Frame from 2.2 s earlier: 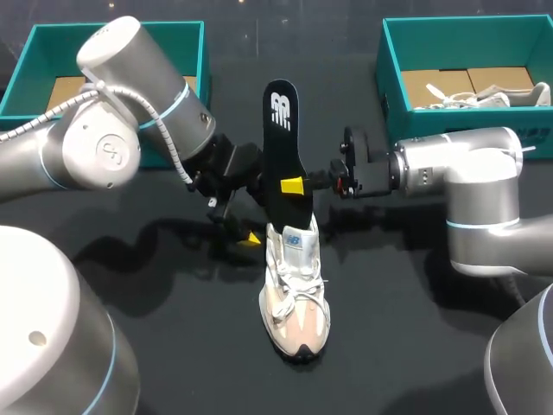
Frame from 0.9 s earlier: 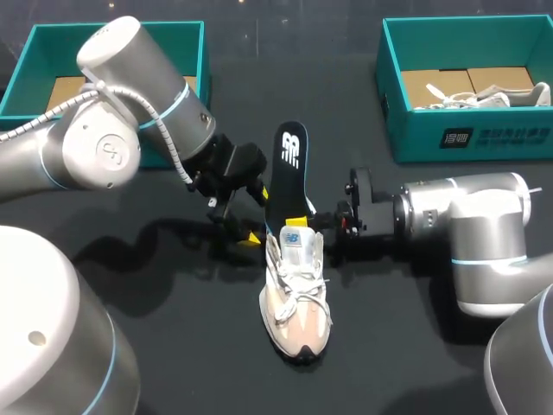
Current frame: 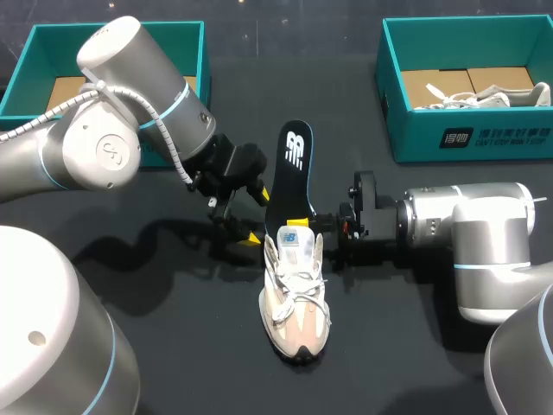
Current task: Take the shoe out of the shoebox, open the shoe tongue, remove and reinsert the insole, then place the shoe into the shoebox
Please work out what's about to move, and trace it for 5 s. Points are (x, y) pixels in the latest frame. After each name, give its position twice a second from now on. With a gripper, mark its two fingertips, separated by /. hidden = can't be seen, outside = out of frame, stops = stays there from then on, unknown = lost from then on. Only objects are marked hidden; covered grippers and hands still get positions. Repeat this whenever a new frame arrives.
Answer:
black insole with white logo: (289, 208) (292, 207) (292, 207) (292, 210) (293, 224) (296, 239) (297, 239) (297, 241) (297, 250) (296, 255) (296, 257)
robot's right gripper: (287, 228)/(287, 227) (283, 225)/(283, 221) (279, 218)/(278, 212) (276, 198)/(276, 193) (274, 214)/(274, 213) (277, 232)/(278, 230) (276, 215)/(278, 209) (281, 208)/(281, 206) (273, 224)/(274, 223) (275, 220)/(276, 217) (288, 210)/(288, 209)

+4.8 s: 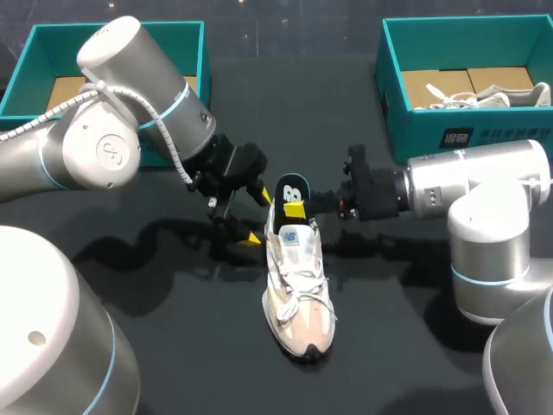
black insole with white logo: (296, 255) (296, 261) (296, 263) (296, 266) (297, 273) stops
robot's right gripper: (284, 212)/(285, 208) (285, 215)/(285, 215) (285, 228)/(285, 227) (281, 211)/(283, 207) (280, 219)/(281, 219) (277, 227)/(279, 225) (273, 210)/(276, 207) (275, 222)/(275, 221) (271, 221)/(277, 216) (274, 209)/(281, 203) (286, 209)/(294, 204)

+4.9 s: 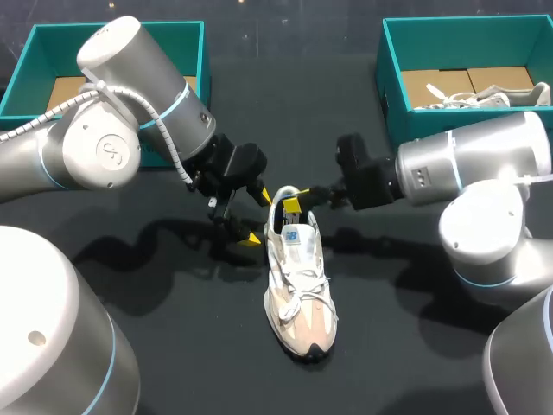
robot's left gripper: (265, 208)/(256, 243) (265, 208)/(256, 243) (263, 208)/(253, 242) (237, 192)/(222, 225) (201, 168)/(179, 200) (191, 156)/(167, 189) (173, 133)/(136, 159) (173, 122)/(136, 148) (168, 116)/(134, 141) stops
robot's right gripper: (283, 208)/(291, 203) (295, 211)/(302, 207) (311, 209)/(320, 207) (329, 202)/(338, 201) (338, 193)/(338, 193) (339, 188)/(339, 187) (311, 199)/(311, 199) (299, 201)/(299, 201) (279, 214)/(280, 214) (281, 210)/(281, 210) (285, 225)/(285, 225)

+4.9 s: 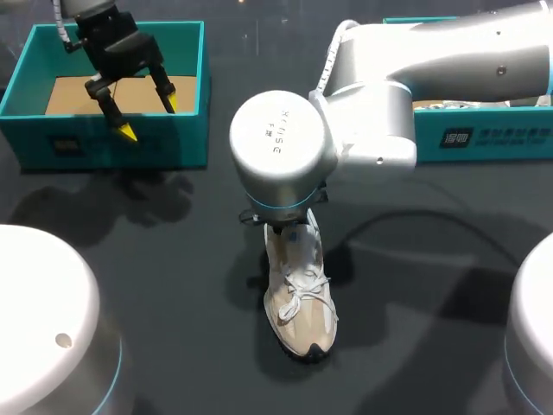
robot's right gripper: (282, 221)/(282, 221) (290, 238)/(290, 238) (290, 249)/(290, 249) (291, 254)/(291, 254) (290, 225)/(291, 225) (291, 206)/(291, 206) (288, 199)/(288, 199) (290, 203)/(290, 203) (290, 217)/(290, 217) (290, 238)/(290, 238) (287, 244)/(287, 244)

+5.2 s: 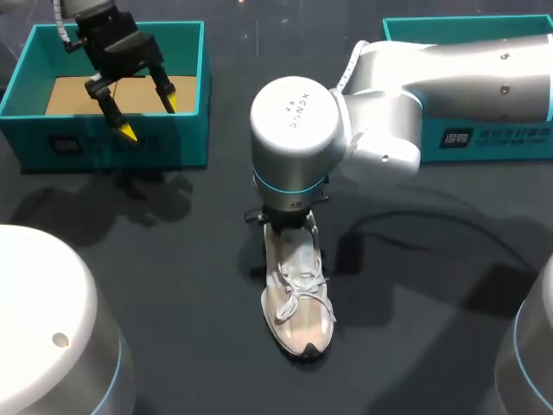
robot's right gripper: (283, 229)/(283, 229) (285, 228)/(285, 228) (288, 257)/(288, 257) (287, 256)/(287, 256) (285, 232)/(285, 232) (283, 252)/(283, 252) (287, 238)/(287, 238) (287, 216)/(287, 216) (287, 214)/(287, 214) (285, 228)/(285, 228) (285, 246)/(285, 246)

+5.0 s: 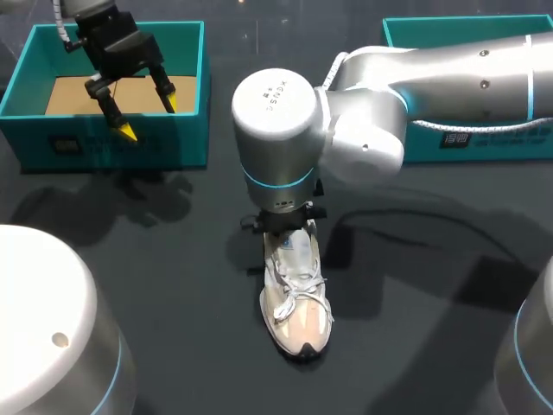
robot's right gripper: (285, 246)/(285, 246) (286, 221)/(286, 221) (286, 212)/(286, 212) (285, 234)/(285, 234) (289, 236)/(289, 236) (289, 211)/(289, 211) (282, 218)/(282, 218) (287, 241)/(287, 241) (287, 227)/(287, 227) (285, 220)/(285, 220) (287, 240)/(287, 240)

